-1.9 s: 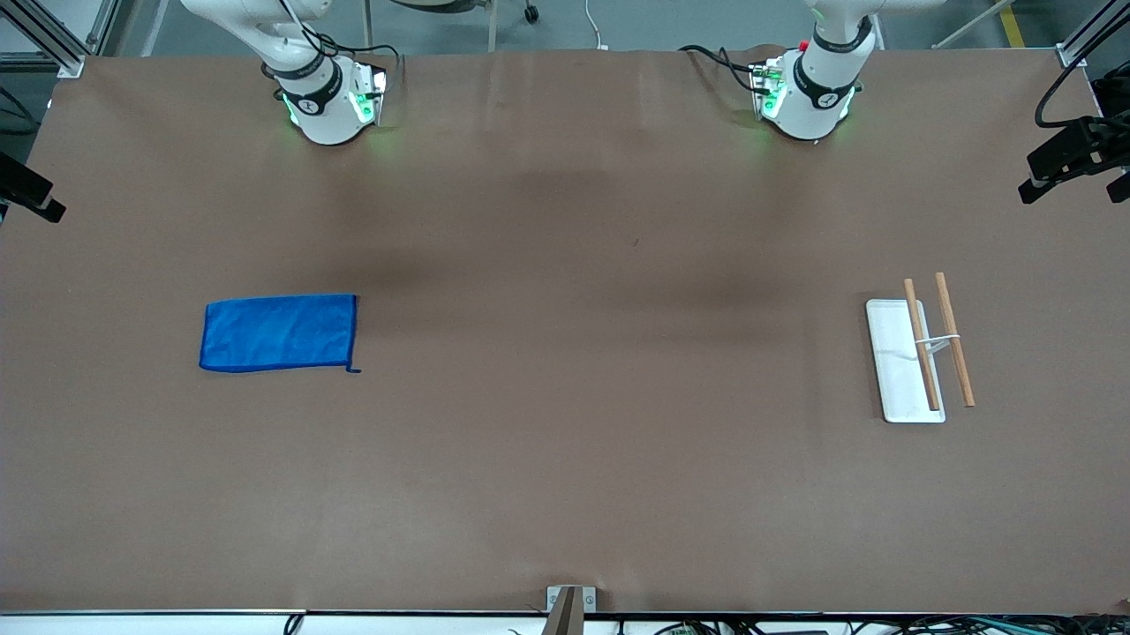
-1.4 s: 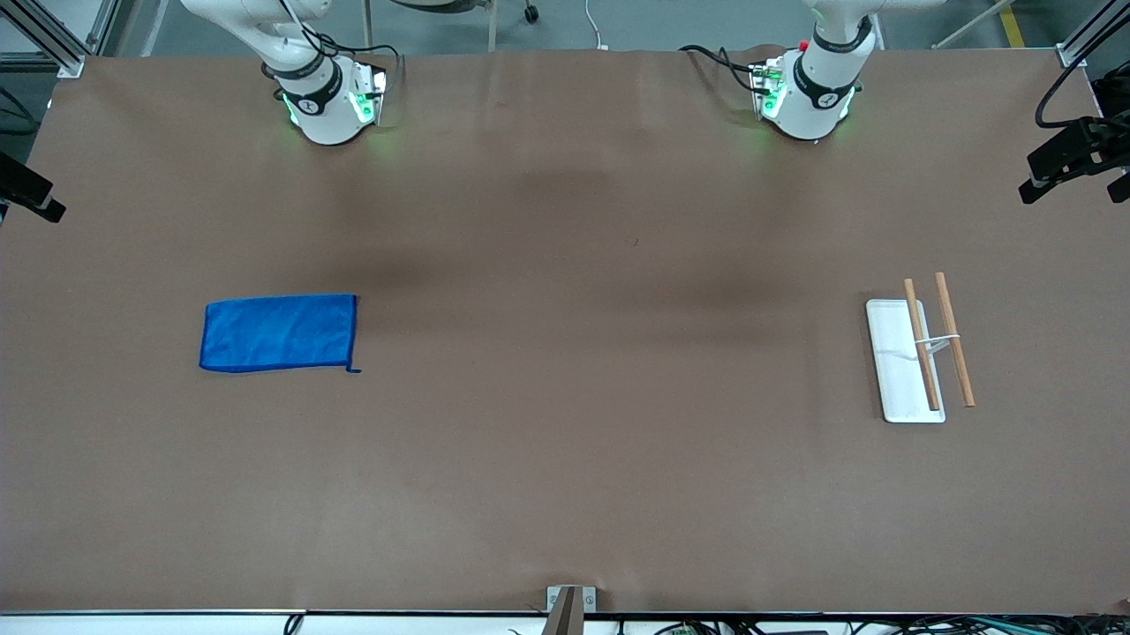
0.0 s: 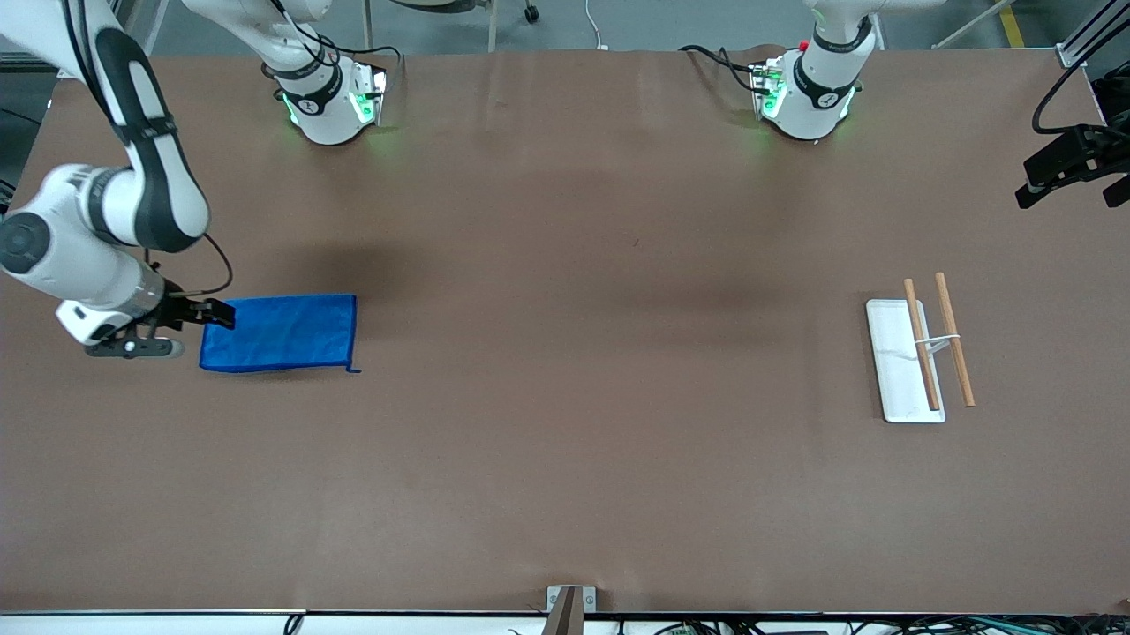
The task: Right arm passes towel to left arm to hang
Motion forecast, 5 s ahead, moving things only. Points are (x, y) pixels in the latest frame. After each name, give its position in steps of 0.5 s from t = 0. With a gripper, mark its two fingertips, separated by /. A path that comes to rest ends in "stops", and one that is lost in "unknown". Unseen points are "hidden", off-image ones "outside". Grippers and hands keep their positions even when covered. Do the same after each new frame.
blue towel: (279, 333) (279, 333) (279, 333) (278, 333) (288, 332) (327, 330) (364, 330) (418, 326) (513, 313) (604, 293) (682, 271)
robot's left gripper: (1022, 202)/(1103, 200) (1021, 204)/(1101, 203) (1020, 206)/(1100, 204) (1018, 207)/(1098, 206) (1016, 209)/(1096, 207) (1011, 211)/(1090, 211) (991, 227)/(1068, 228) (925, 219)/(988, 232) (841, 198)/(869, 222) (799, 197)/(801, 219) (776, 225)/(772, 242)
robot's right gripper: (178, 324)/(227, 323) (226, 327)/(271, 324) (253, 325)/(296, 324) (266, 327)/(289, 326) (281, 320)/(287, 320) (313, 317)/(319, 317) (348, 318)/(354, 317) (395, 320)/(399, 319) (513, 299)/(516, 298) (615, 270)/(618, 268) (673, 259)/(677, 257)

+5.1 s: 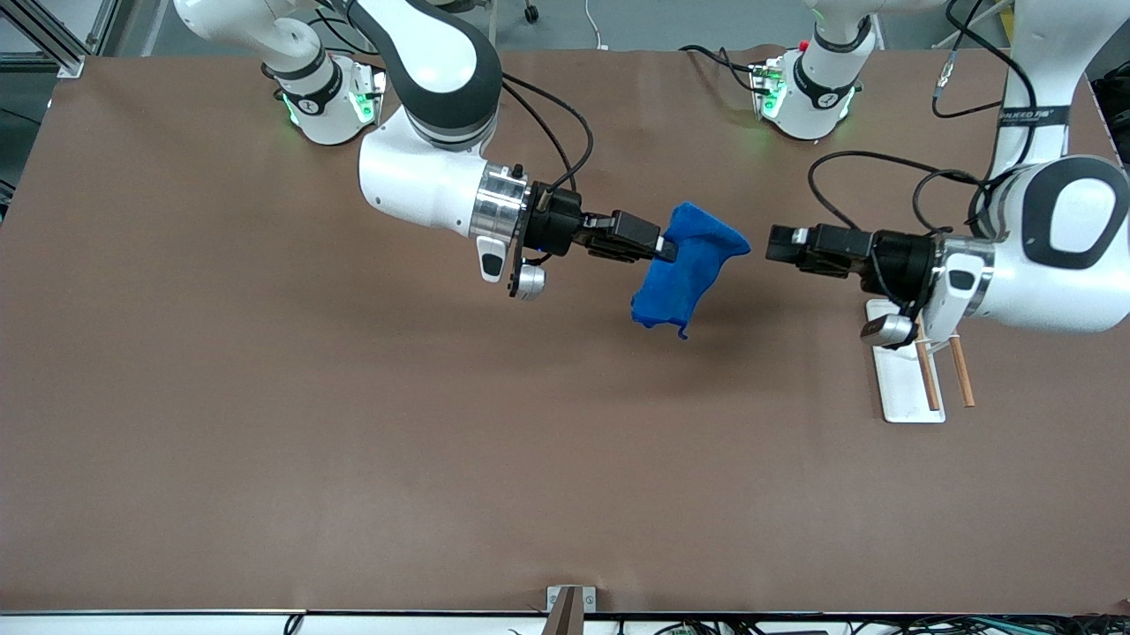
blue towel: (689, 266) (693, 261) (699, 254) (704, 259) (700, 298) (785, 352) (878, 366) (959, 341) (957, 333) (946, 332) (930, 335)
robot's left gripper: (770, 234)/(767, 249) (730, 245)/(731, 257) (712, 253)/(714, 258) (723, 264)/(723, 264) (732, 287)/(733, 287) (792, 331)/(792, 331) (940, 346)/(941, 346) (1039, 315)/(1041, 315) (1037, 299)/(1038, 299) (1041, 313)/(1056, 306) (1054, 322)/(1107, 314)
robot's right gripper: (677, 255)/(680, 254) (688, 245)/(692, 243) (690, 242)/(694, 240) (689, 245)/(693, 243) (681, 248)/(692, 244) (555, 305)/(584, 289) (360, 363)/(407, 359) (124, 337)/(184, 349) (12, 231)/(81, 245) (1, 198)/(72, 214) outside/(59, 226)

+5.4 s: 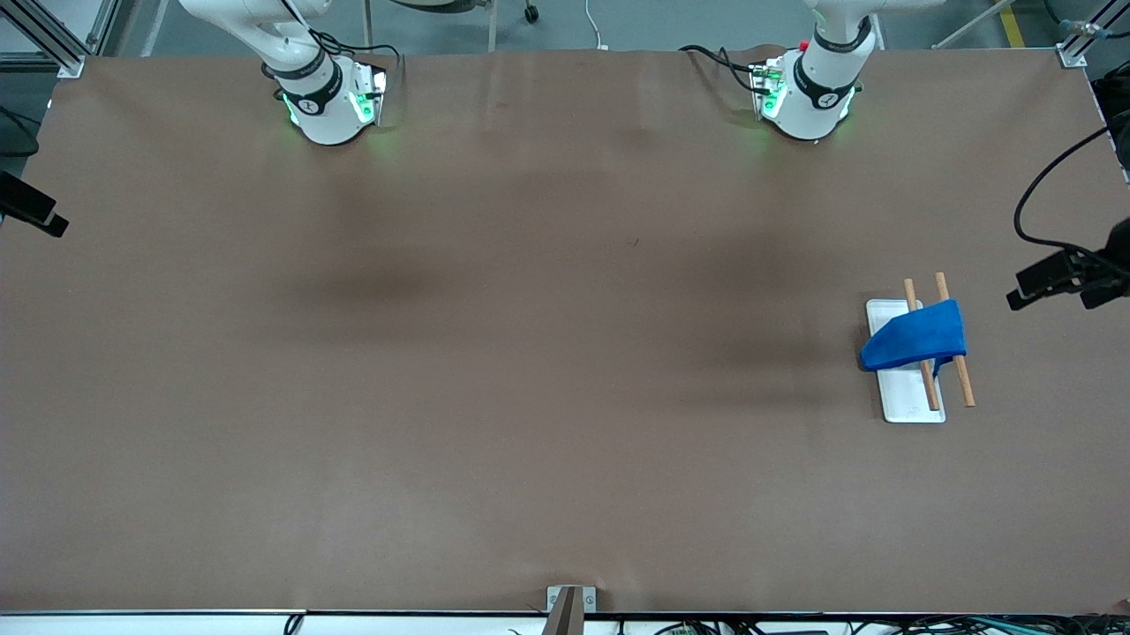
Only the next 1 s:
robot's left gripper: (1014, 302)/(1083, 300) (1019, 231)/(1101, 230) (1026, 186)/(1109, 185)

